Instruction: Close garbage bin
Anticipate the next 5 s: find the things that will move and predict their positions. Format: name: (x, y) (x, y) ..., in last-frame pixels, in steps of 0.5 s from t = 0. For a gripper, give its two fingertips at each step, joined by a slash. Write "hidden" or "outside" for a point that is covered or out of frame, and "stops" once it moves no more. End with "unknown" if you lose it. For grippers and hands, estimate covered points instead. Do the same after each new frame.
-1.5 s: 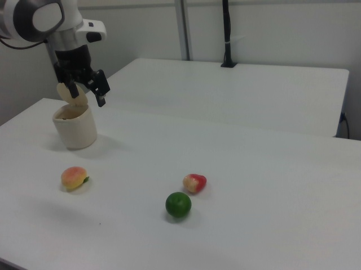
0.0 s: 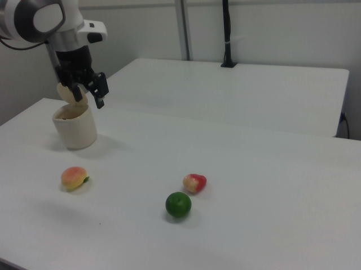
black two-finger gripper: (78, 101)/(100, 107) (82, 104)/(97, 108) (87, 107)/(93, 108) (88, 101)/(92, 102) (88, 92)/(92, 93) (89, 84)/(92, 85) (79, 80)/(82, 81) (74, 80)/(77, 81) (72, 81)/(74, 82) (69, 84)/(71, 85) (67, 94)/(70, 95)

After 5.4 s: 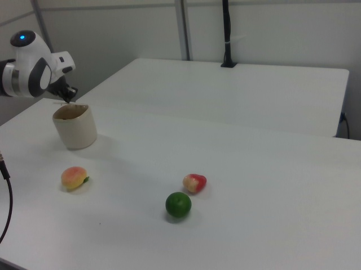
black two-finger gripper: (66, 102)/(69, 103) (66, 107)/(69, 108) (66, 113)/(69, 114) (66, 116)/(69, 117) (65, 117)/(68, 118) (63, 111)/(66, 112) (60, 103)/(64, 104) (57, 95)/(63, 97) (47, 90)/(69, 96) (56, 88)/(82, 96) (71, 87)/(97, 95)

